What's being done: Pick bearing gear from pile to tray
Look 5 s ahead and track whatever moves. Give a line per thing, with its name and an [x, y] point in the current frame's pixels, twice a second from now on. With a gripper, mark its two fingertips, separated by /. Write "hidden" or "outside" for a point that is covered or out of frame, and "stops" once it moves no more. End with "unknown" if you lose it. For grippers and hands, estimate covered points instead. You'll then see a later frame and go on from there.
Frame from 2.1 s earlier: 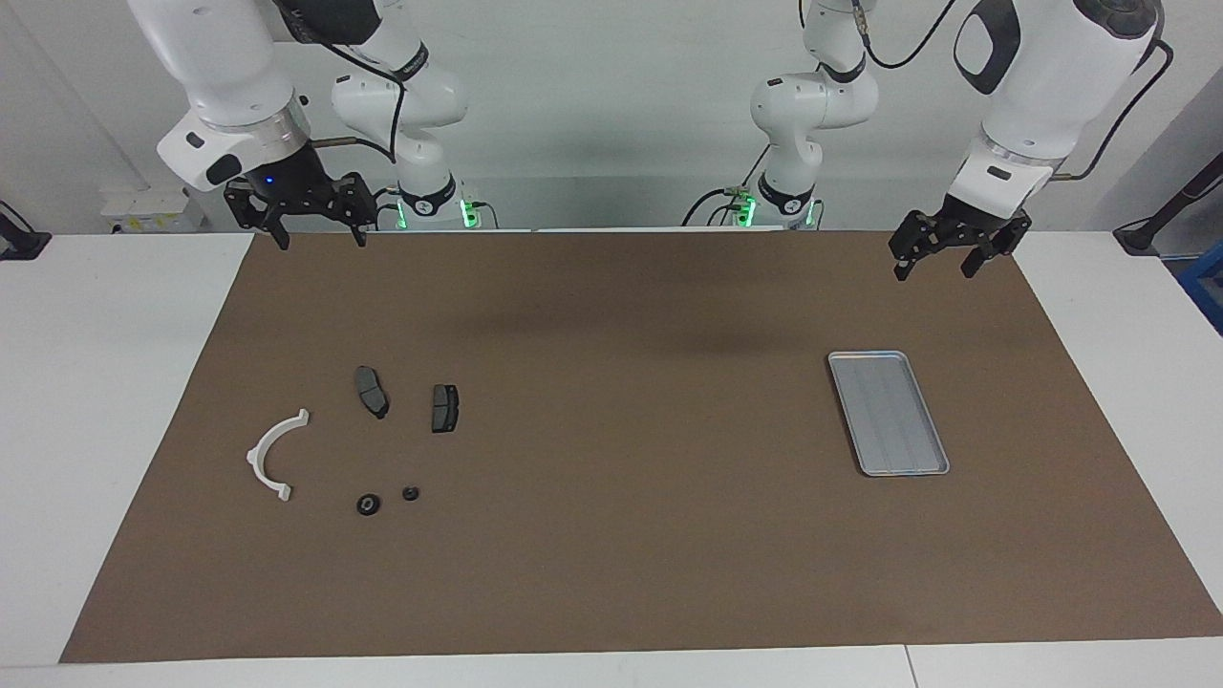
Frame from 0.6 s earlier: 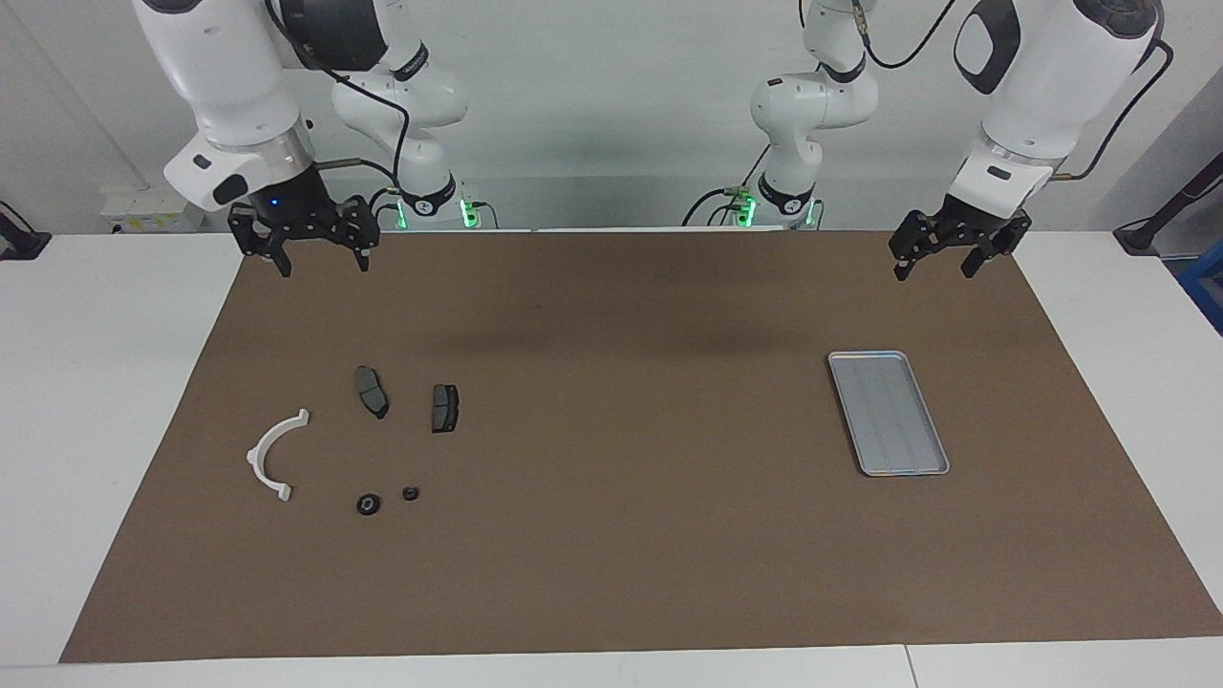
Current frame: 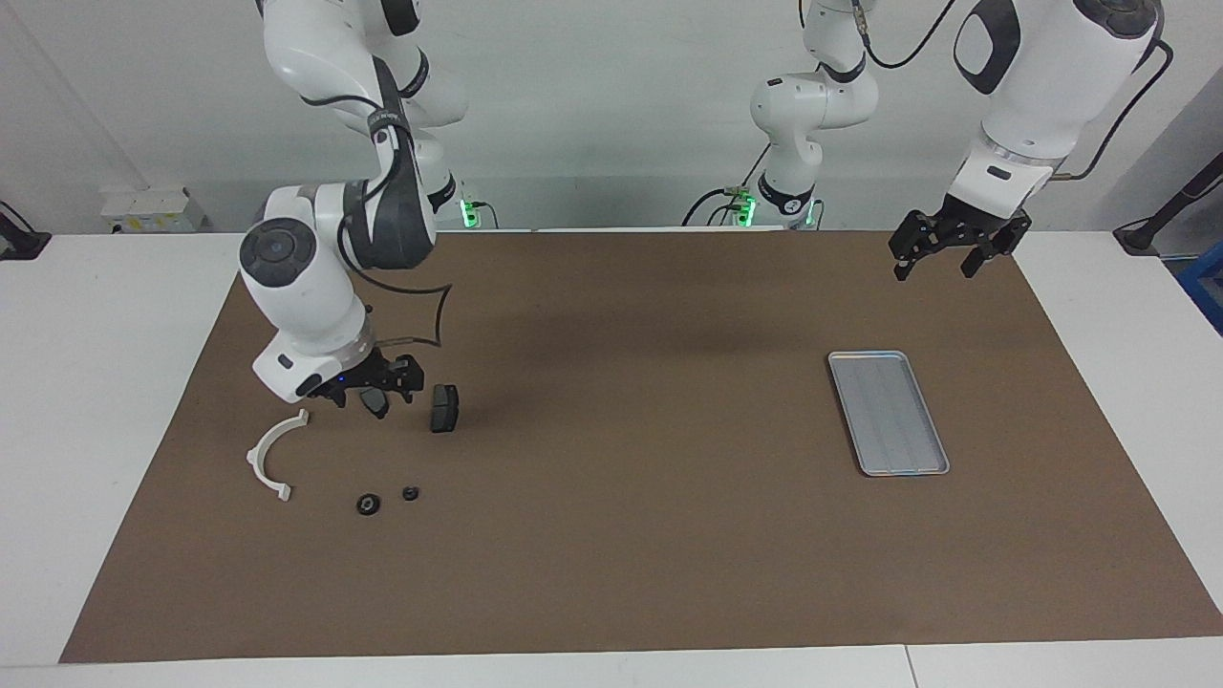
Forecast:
small black bearing gear: [411, 493] [411, 493] [411, 493] [411, 493] [411, 493] [411, 493] [411, 492] [408, 446] [538, 341] [663, 341] [677, 389]
robot's right gripper: [345, 402]/[406, 398] [379, 464]/[436, 468] [381, 492]/[438, 498] [385, 496]/[435, 505] [386, 491]/[430, 499] [394, 493]/[425, 498] [401, 495]/[415, 498] [388, 445]/[403, 448] [537, 318]/[552, 322] [658, 337]/[670, 343] [668, 394]/[679, 401]

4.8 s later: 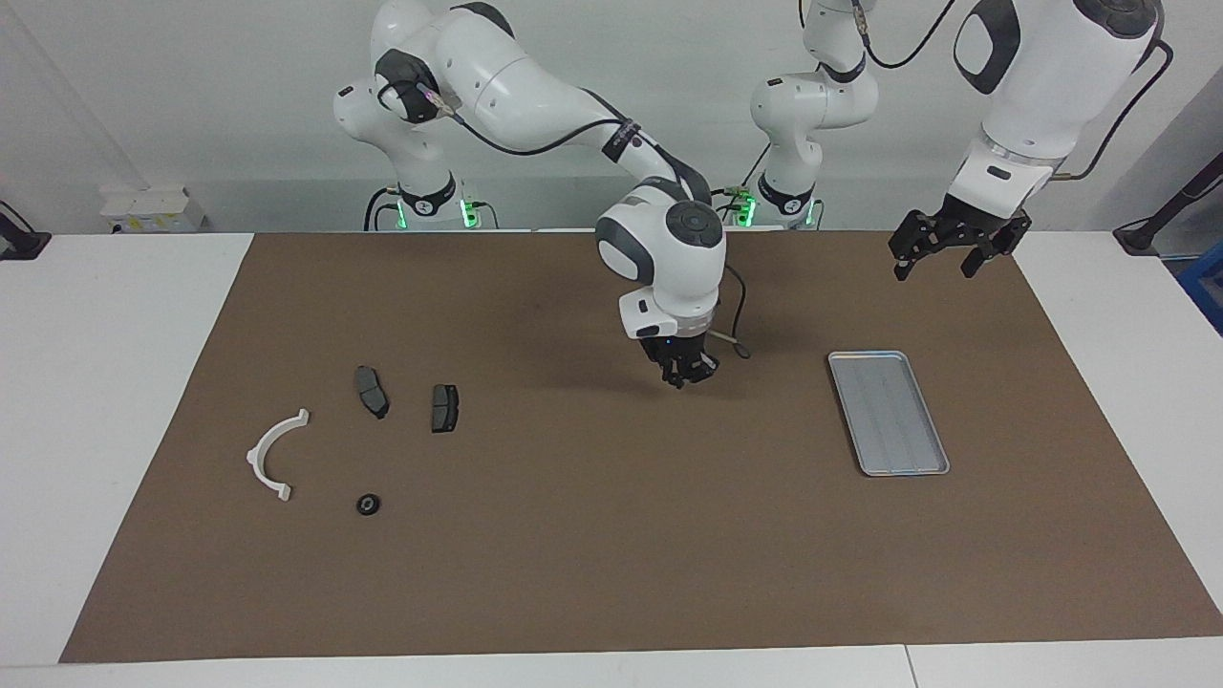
small black bearing gear: [678, 384] [675, 397] [672, 405] [671, 405] [671, 405] [671, 405] [671, 405] [671, 405] [671, 405] [671, 405] [717, 394]
robot's left gripper: [904, 275]/[967, 271] [904, 275]/[967, 271] [904, 275]/[967, 271] [904, 275]/[967, 271] [904, 275]/[966, 271] [843, 295]/[898, 281] [707, 375]/[753, 353] [664, 419]/[704, 395] [649, 413]/[688, 390] [670, 411]/[680, 405] [706, 405]/[716, 398]
robot's right gripper: [668, 379]/[679, 385] [666, 402]/[678, 408] [654, 396]/[680, 411] [564, 392]/[616, 415] [373, 420]/[436, 430] [324, 474]/[382, 483] [340, 497]/[396, 503] [343, 505]/[399, 511] [343, 509]/[398, 515] [359, 513]/[382, 516] [360, 513]/[380, 515]

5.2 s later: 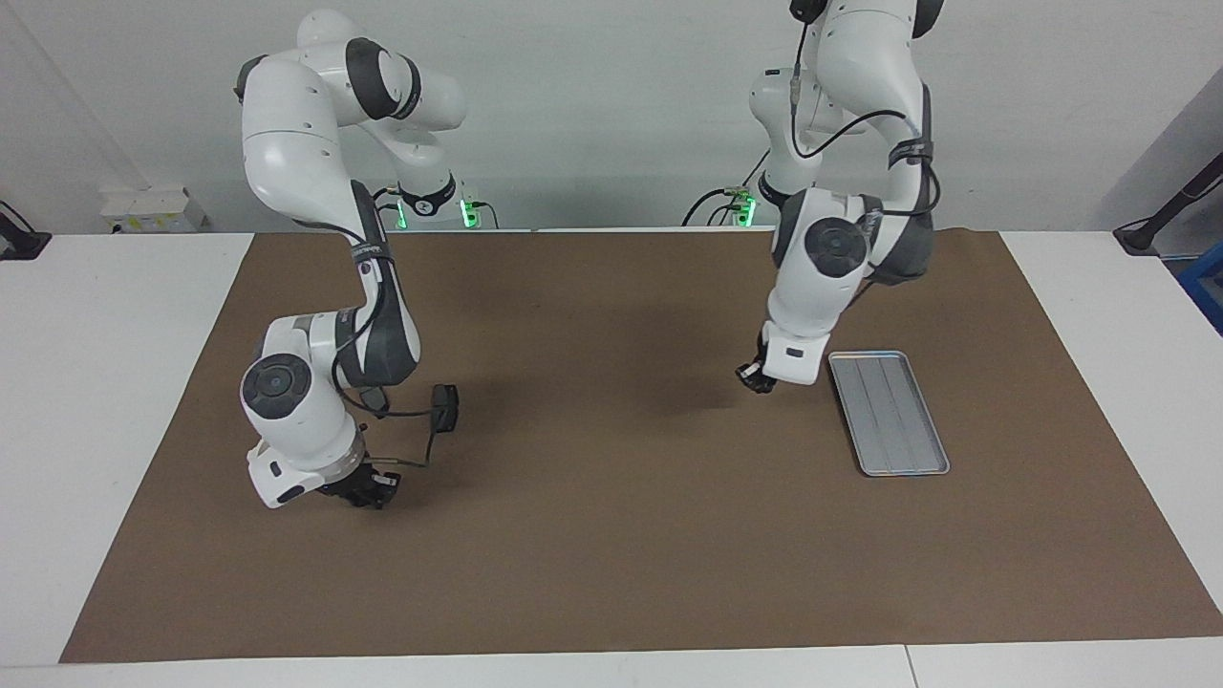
small black bearing gear: [753, 386] [861, 388] [875, 390] stops
larger black bearing gear: [371, 499] [429, 380] [610, 320] [664, 365] [665, 396] stops
robot's left gripper: [760, 390]/[771, 384] [868, 385]/[880, 382] [874, 391]/[886, 389] [870, 387]/[882, 386] [875, 387]/[888, 386] [866, 392]/[906, 386] [840, 399]/[885, 386] [787, 399]/[827, 379] [698, 405]/[736, 381] [648, 408]/[687, 385] [648, 410]/[683, 388]
robot's right gripper: [357, 501]/[378, 503] [403, 389]/[427, 391] [599, 314]/[620, 321] [650, 371]/[667, 379] [651, 396]/[668, 404] [656, 399]/[672, 406] [638, 393]/[682, 413] [582, 424]/[629, 445] [514, 449]/[565, 464] [470, 440]/[527, 446] [339, 392]/[404, 388]

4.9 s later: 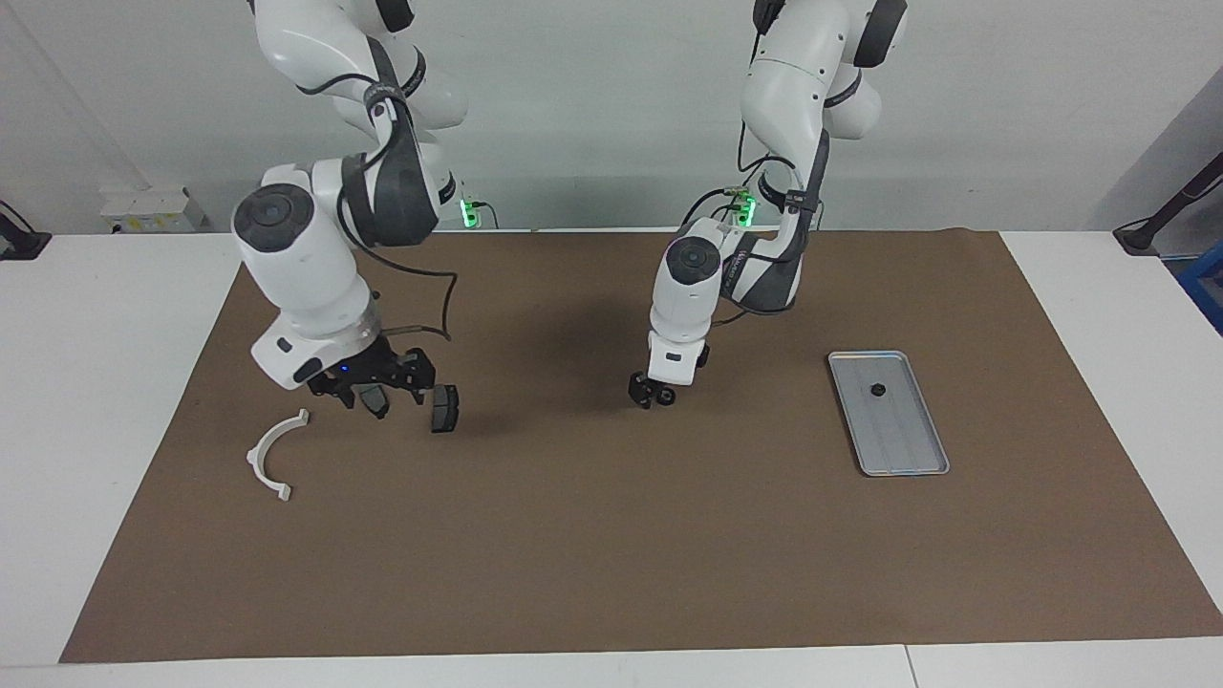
larger black bearing gear: [665, 396] [665, 396] [665, 396] [705, 400] [815, 411] [890, 432] [898, 438] stops
robot's left gripper: [647, 408]/[682, 386] [658, 416]/[688, 397] [662, 411]/[676, 402] [686, 405]/[699, 395] [817, 420]/[832, 411] [891, 442]/[906, 435] [905, 451]/[920, 445] [903, 451]/[918, 445] [895, 438]/[939, 420] [925, 332]/[973, 312] [908, 286]/[958, 269]
robot's right gripper: [353, 402]/[417, 399] [281, 300]/[352, 294] [274, 261]/[345, 256] [275, 262]/[345, 257] [275, 261]/[345, 256] [276, 262]/[346, 256] [269, 268]/[341, 262] stops

